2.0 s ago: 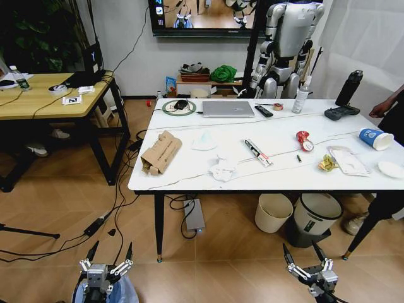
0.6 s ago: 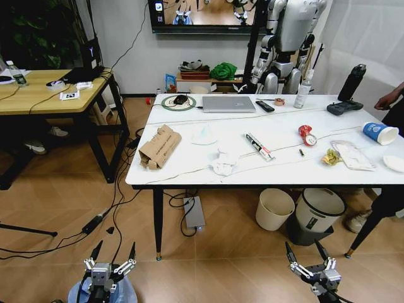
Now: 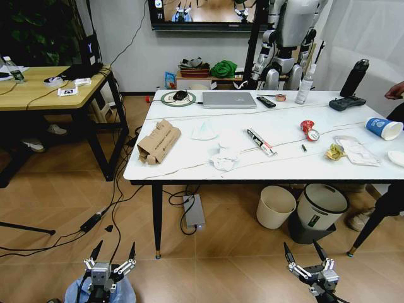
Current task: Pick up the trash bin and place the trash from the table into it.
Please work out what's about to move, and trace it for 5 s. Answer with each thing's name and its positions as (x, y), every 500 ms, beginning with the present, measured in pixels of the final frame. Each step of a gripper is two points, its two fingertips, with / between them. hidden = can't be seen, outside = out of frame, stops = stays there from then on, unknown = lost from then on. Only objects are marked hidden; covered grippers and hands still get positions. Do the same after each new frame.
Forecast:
trash bin with blue liner: (101, 290) (98, 288) (96, 286) (94, 285) (92, 284) (90, 283) (88, 282) (85, 281) stops
crumpled white tissue: (225, 158) (225, 153) (226, 149) (227, 144) (227, 139) (228, 134) (229, 129) (230, 123) (230, 119) stops
long white, black and red wrapper: (261, 142) (263, 138) (264, 134) (265, 129) (267, 125) (269, 120) (270, 115) (272, 109) (273, 105) stops
robot's left gripper: (103, 243)/(132, 243) (104, 243)/(132, 244) (104, 243)/(132, 244) (104, 244)/(132, 244) (104, 244)/(132, 245) (104, 244)/(132, 245) (102, 245)/(131, 245) (101, 248)/(130, 247) (94, 247)/(124, 247) (39, 252)/(73, 245) (35, 286)/(67, 282)
robot's right gripper: (312, 242)/(287, 246) (312, 243)/(287, 247) (312, 243)/(287, 247) (311, 243)/(287, 247) (311, 243)/(286, 247) (310, 243)/(285, 247) (308, 242)/(284, 246) (302, 241)/(278, 245) (301, 240)/(277, 245) (298, 243)/(275, 246) (294, 242)/(271, 244)

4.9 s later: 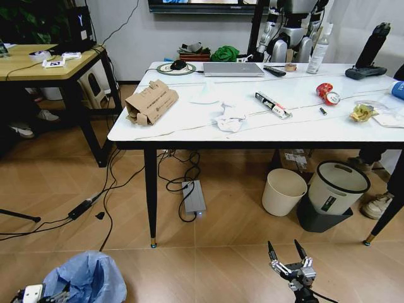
trash bin with blue liner: (84, 280) (84, 280) (84, 280) (84, 280) (88, 280) (99, 278) (122, 273) (144, 268) (156, 264) (159, 263) (168, 267)
crumpled white tissue: (230, 119) (230, 119) (230, 119) (230, 119) (230, 119) (230, 119) (230, 119) (230, 120) (230, 125) (228, 131) (227, 137)
long white, black and red wrapper: (273, 105) (273, 105) (273, 105) (273, 105) (273, 105) (273, 105) (273, 105) (273, 107) (271, 111) (270, 117) (268, 122)
robot's left gripper: (34, 282)/(66, 278) outside/(53, 299) (33, 297)/(62, 289) (41, 295)/(65, 289) (51, 293)/(59, 291) (68, 278)/(68, 278) (91, 269)/(92, 269) (119, 255)/(119, 255) (128, 247)/(128, 247) (130, 243)/(130, 243) (140, 253)/(140, 253)
robot's right gripper: (294, 242)/(271, 245) (292, 243)/(270, 246) (292, 246)/(269, 249) (293, 245)/(270, 249) (293, 246)/(270, 250) (293, 247)/(270, 251) (295, 249)/(271, 254) (300, 254)/(276, 258) (304, 260)/(279, 265) (306, 261)/(281, 265) (304, 264)/(279, 269)

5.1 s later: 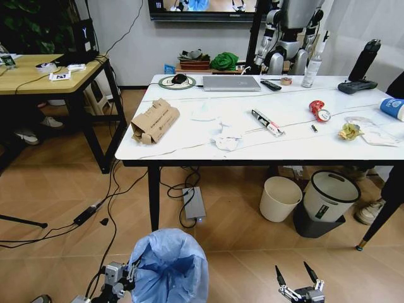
crumpled white tissue: (227, 138) (227, 142) (226, 148) (225, 152) (225, 157) (224, 161) (224, 165) (223, 169) (222, 173) (222, 177) (221, 180)
long white, black and red wrapper: (268, 123) (266, 128) (264, 133) (263, 137) (262, 141) (261, 145) (260, 149) (258, 153) (257, 156) (256, 160) (255, 163)
robot's right gripper: (303, 264)/(279, 269) (298, 266)/(275, 270) (295, 264)/(272, 269) (294, 265)/(271, 271) (294, 266)/(271, 272) stops

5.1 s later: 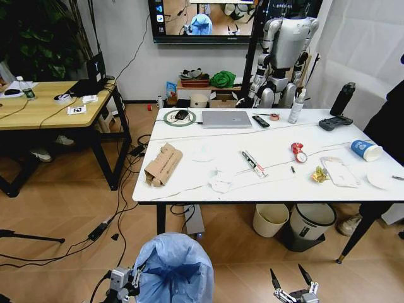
trash bin with blue liner: (175, 271) (174, 270) (173, 270) (173, 270) (169, 268) (150, 269) (150, 268) (150, 268) (151, 267) (151, 266) (157, 265)
crumpled white tissue: (221, 181) (222, 184) (230, 187) (242, 189) (242, 189) (242, 189) (242, 189) (242, 189) (242, 189) (242, 189) (246, 186)
long white, black and red wrapper: (254, 164) (255, 168) (264, 171) (277, 175) stops
robot's left gripper: (146, 257)/(146, 257) (145, 255)/(145, 255) (145, 254)/(145, 254) (146, 255)/(146, 255) (141, 252)/(141, 252) (120, 256)/(121, 256) (116, 259)/(116, 259) (118, 258)/(118, 258) (118, 258)/(118, 258) (119, 257)/(119, 257) (122, 255)/(122, 255)
robot's right gripper: (297, 267)/(274, 272) (298, 267)/(274, 272) (298, 266)/(274, 272) (298, 267)/(274, 272) (307, 257)/(281, 261) (309, 192)/(286, 196) (266, 178)/(247, 180) (259, 179)/(241, 181) (258, 182)/(243, 184) (252, 184)/(246, 184) (254, 179)/(254, 179)

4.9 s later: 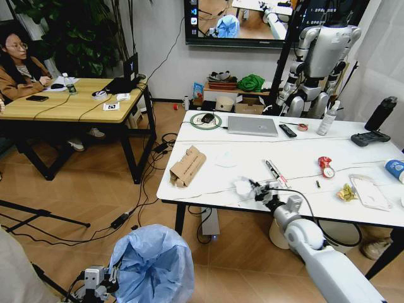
trash bin with blue liner: (153, 266) (174, 263) (182, 256) (182, 257) (181, 257) (181, 257) (181, 258) (179, 260) (177, 260) stops
crumpled white tissue: (244, 186) (251, 183) (218, 218) (199, 228) (179, 238) (171, 248) (182, 266) (180, 271) (179, 273) (177, 275) (176, 276)
robot's left gripper: (121, 256)/(121, 256) (140, 249)/(141, 249) (153, 236)/(153, 236) (150, 243)/(150, 243) (150, 241)/(150, 241) (152, 238)/(153, 238) (152, 240)/(152, 240) (146, 247)/(146, 247) (144, 247)/(144, 247) stops
robot's right gripper: (249, 184)/(249, 184) (264, 176)/(264, 176) (229, 205)/(229, 205) (199, 229)/(199, 229) (178, 230)/(178, 230) (180, 230)/(175, 239) (196, 221)/(184, 243) (243, 174)/(225, 185) (287, 171)/(268, 175) (291, 181)/(273, 184) (283, 184)/(274, 186)

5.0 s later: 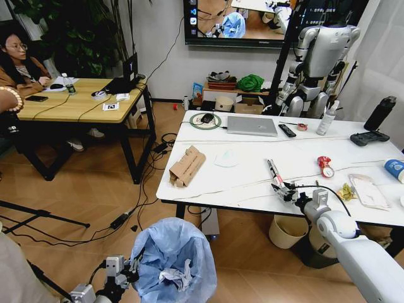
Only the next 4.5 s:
trash bin with blue liner: (175, 262) (175, 262) (177, 263) (177, 263) (177, 263) (176, 261) (173, 261) (154, 261) (162, 259) (164, 263)
crumpled white tissue: (176, 276) (177, 276) (179, 277) (179, 276) (179, 276) (178, 275) (175, 275) (157, 273) (163, 271) (164, 280)
long white, black and red wrapper: (276, 175) (276, 173) (270, 165) (219, 185) (169, 206) (151, 232) (149, 240) (155, 275) (163, 271) (164, 280)
robot's left gripper: (142, 249)/(142, 249) (143, 249)/(143, 249) (144, 249)/(144, 249) (146, 248)/(146, 248) (145, 249)/(145, 249) (145, 249)/(145, 249) (145, 249)/(145, 249) (125, 248)/(126, 248) (129, 246)/(129, 246) (131, 253)/(131, 253)
robot's right gripper: (283, 184)/(274, 186) (281, 185)/(280, 185) (280, 184)/(279, 184) (229, 181)/(229, 181) (190, 224)/(190, 224) (172, 252)/(172, 252) (171, 251)/(169, 254) (184, 235)/(176, 253) (213, 193)/(197, 212) (225, 168)/(205, 172)

